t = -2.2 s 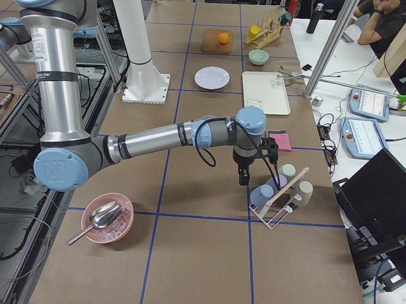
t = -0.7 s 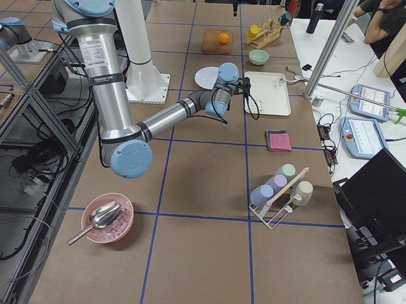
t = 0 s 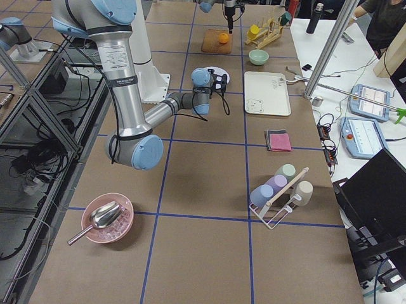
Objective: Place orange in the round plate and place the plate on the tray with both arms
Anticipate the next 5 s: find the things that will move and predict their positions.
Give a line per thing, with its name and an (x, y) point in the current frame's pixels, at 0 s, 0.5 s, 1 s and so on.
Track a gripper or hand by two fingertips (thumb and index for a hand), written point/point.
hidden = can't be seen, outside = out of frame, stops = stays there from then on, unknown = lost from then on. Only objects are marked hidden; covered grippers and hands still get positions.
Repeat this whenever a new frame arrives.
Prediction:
orange: (223, 38) (223, 38) (224, 40) (225, 42) (226, 45) (221, 54) (215, 63) (216, 70) stops
left gripper: (230, 34)/(232, 32) (227, 38)/(228, 36) (226, 42)/(227, 39) (227, 45)/(227, 42) (227, 48)/(228, 45) (223, 56)/(224, 53) (218, 66)/(218, 62) (218, 69)/(219, 66) (218, 72)/(219, 69) (219, 70)/(219, 67) (219, 68)/(220, 65)
person's right hand: (348, 26)/(344, 30) (348, 26)/(344, 30) (348, 26)/(345, 30) (349, 26)/(345, 30) (349, 26)/(345, 30) (351, 29)/(346, 32) (352, 34)/(346, 36) (351, 28)/(346, 30) (350, 23)/(346, 25) stops

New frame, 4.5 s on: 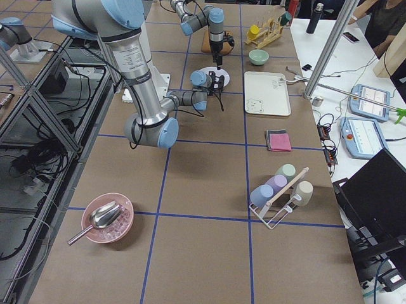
orange: (217, 75) (216, 72) (215, 69) (215, 66) (229, 64) (243, 62) (257, 69) (272, 80) (274, 84) (270, 84) (267, 84)
white round plate: (212, 78) (212, 76) (213, 73) (214, 71) (225, 67) (236, 63) (250, 70) (263, 80) (267, 85) (265, 86) (264, 88)
left gripper: (219, 70)/(219, 67) (219, 68)/(220, 65) (219, 65)/(220, 62) (220, 62)/(220, 59) (223, 50)/(224, 48) (227, 38)/(228, 36) (230, 32)/(231, 30) (233, 27)/(234, 26) stops
right gripper: (212, 88)/(212, 85) (212, 85)/(212, 82) (213, 82)/(213, 79) (214, 78)/(214, 76) (223, 74)/(224, 72) (233, 71)/(233, 68) (245, 75)/(246, 73) (259, 83)/(259, 80) (260, 86)/(261, 83) (256, 87)/(257, 84) (252, 89)/(253, 85)

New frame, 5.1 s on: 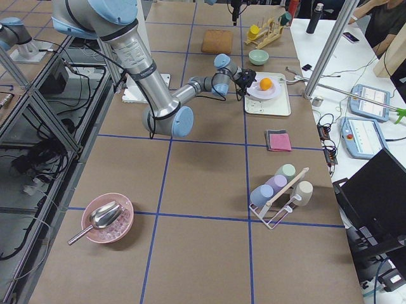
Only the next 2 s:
orange: (266, 84) (257, 85) (259, 84) (264, 83) (265, 83)
left gripper: (234, 26)/(235, 25) (234, 26)/(235, 25) (230, 22)/(232, 21) (226, 18)/(227, 17) (222, 14)/(223, 13)
right gripper: (251, 89)/(252, 85) (247, 100)/(248, 97) (252, 125)/(254, 122) (260, 153)/(262, 150) (253, 180)/(255, 178)

